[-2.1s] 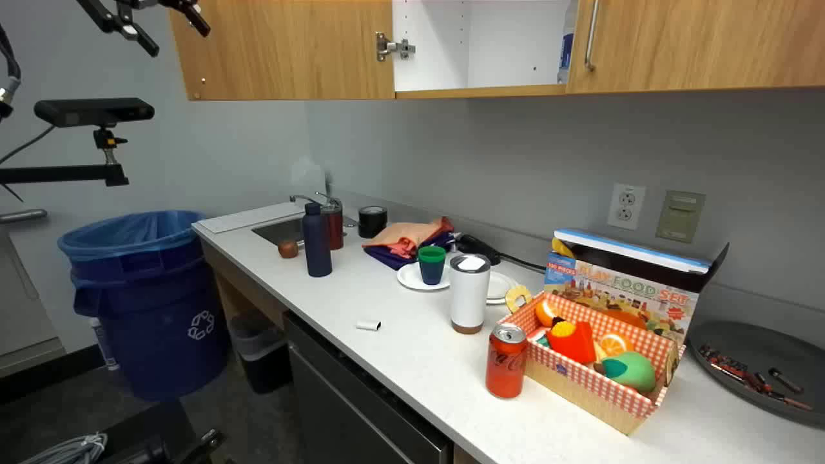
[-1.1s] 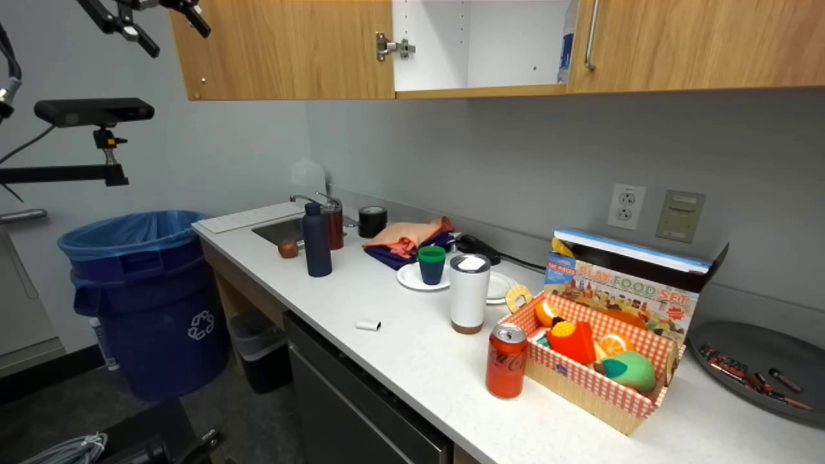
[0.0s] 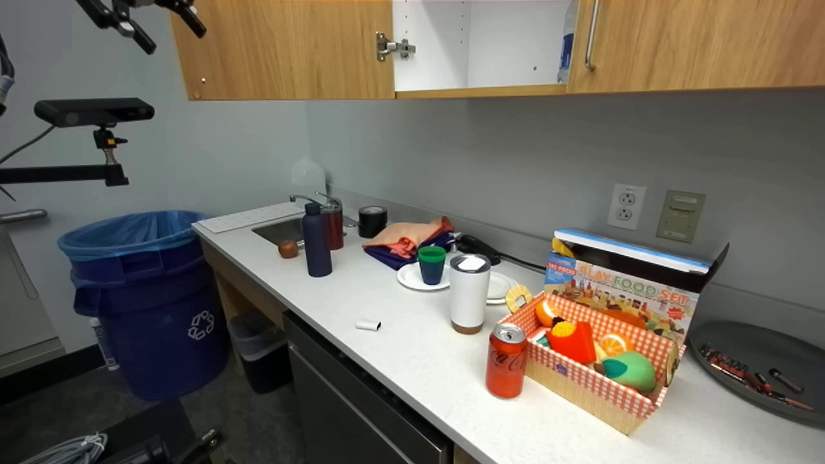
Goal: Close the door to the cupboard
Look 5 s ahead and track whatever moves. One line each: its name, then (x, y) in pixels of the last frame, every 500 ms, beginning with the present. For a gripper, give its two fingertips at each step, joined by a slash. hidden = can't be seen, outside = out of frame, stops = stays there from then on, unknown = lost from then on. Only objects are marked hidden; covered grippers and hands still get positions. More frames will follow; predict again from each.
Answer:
robot gripper: (152, 50)/(202, 34) (138, 14)/(183, 10) outside outside outside outside outside outside outside outside outside

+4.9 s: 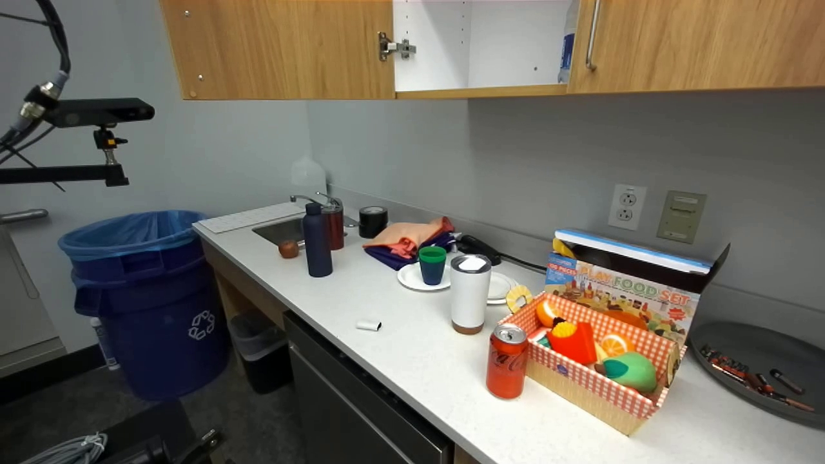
wooden cupboard door: (281, 49) (286, 48) (303, 48) (308, 48) (315, 48) (322, 48) (333, 47) (345, 47) (358, 46) (366, 46) (374, 46)

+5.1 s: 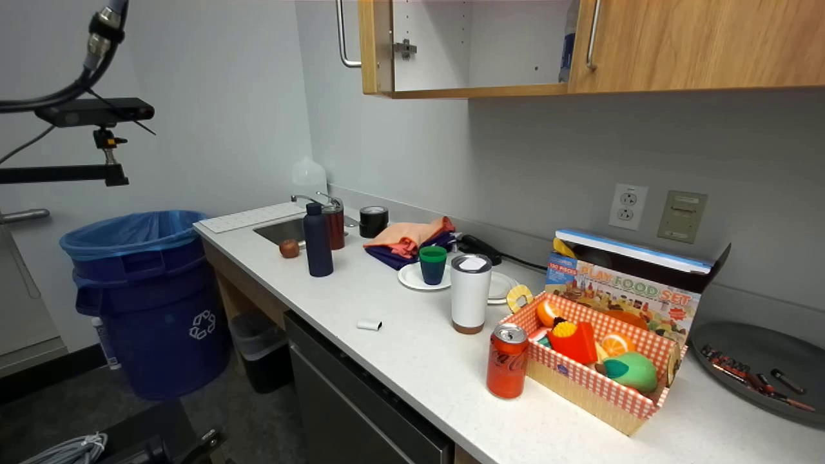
wooden cupboard door: (376, 46) (378, 46) (377, 47) (396, 48) (441, 48) (467, 48) (477, 48) stops

